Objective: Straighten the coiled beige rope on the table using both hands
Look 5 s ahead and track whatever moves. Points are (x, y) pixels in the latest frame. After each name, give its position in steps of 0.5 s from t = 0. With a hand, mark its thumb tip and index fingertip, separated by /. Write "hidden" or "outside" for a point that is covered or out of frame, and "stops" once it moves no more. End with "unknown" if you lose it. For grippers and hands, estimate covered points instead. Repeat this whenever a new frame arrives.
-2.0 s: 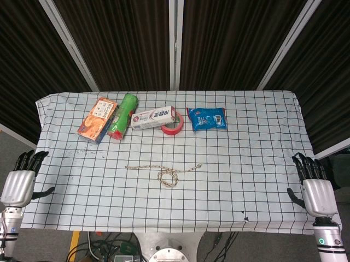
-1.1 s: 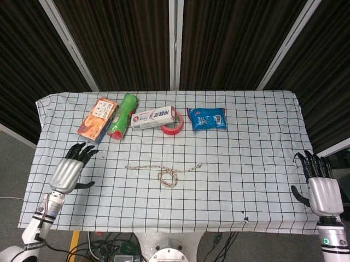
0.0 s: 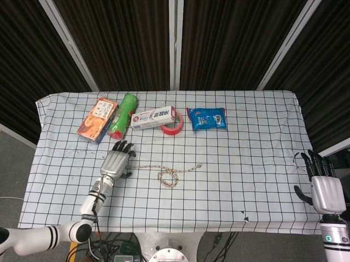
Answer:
left robot hand: (131, 173)/(135, 156) (136, 171)/(138, 159) (134, 170)/(135, 163) (133, 169)/(133, 165) (133, 168)/(133, 165) (133, 168)/(133, 165) (132, 168)/(133, 165) (132, 168)/(132, 165) (131, 167)/(131, 164) stops
right robot hand: (295, 186)/(302, 153) (295, 186)/(302, 153) (295, 186)/(302, 153) (295, 187)/(302, 153) (293, 187)/(300, 154) (283, 188)/(286, 155) (253, 186)/(247, 156) (225, 179)/(214, 155) (210, 175)/(201, 157) (205, 173)/(196, 159) (203, 170)/(196, 159)

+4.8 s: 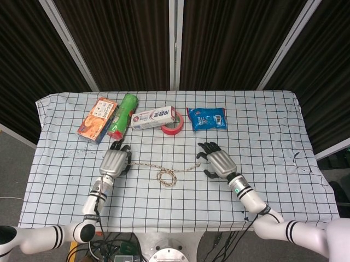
beige rope: (165, 173) (165, 173) (165, 173) (165, 173) (165, 173) (165, 173) (167, 172) (173, 174) (177, 173) stops
left robot hand: (129, 165)/(130, 163) (130, 166)/(130, 163) (130, 166)/(130, 163) (130, 166)/(130, 163) (129, 166)/(129, 163) (126, 165)/(127, 162) (120, 163)/(121, 160) (111, 163)/(111, 160) (99, 162)/(99, 159) (91, 163)/(91, 160) (90, 166)/(90, 163)
right robot hand: (205, 170)/(197, 158) (201, 171)/(194, 160) (198, 171)/(193, 163) (197, 171)/(195, 167) (199, 170)/(196, 168) (201, 169)/(199, 166) (213, 170)/(211, 167) (234, 175)/(233, 173) (253, 177)/(252, 174) (264, 176)/(263, 173) (266, 179)/(265, 176)

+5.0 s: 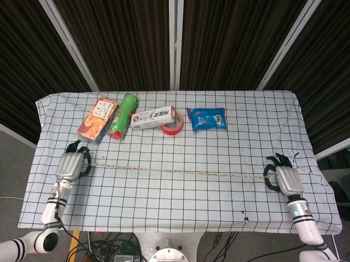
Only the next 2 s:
left robot hand: (90, 166)/(90, 163) (91, 168)/(91, 165) (93, 169)/(93, 164) (92, 169)/(93, 156) (86, 165)/(84, 144)
right robot hand: (266, 179)/(265, 176) (265, 180)/(264, 177) (264, 181)/(263, 178) (264, 182)/(263, 179) (269, 183)/(271, 164)

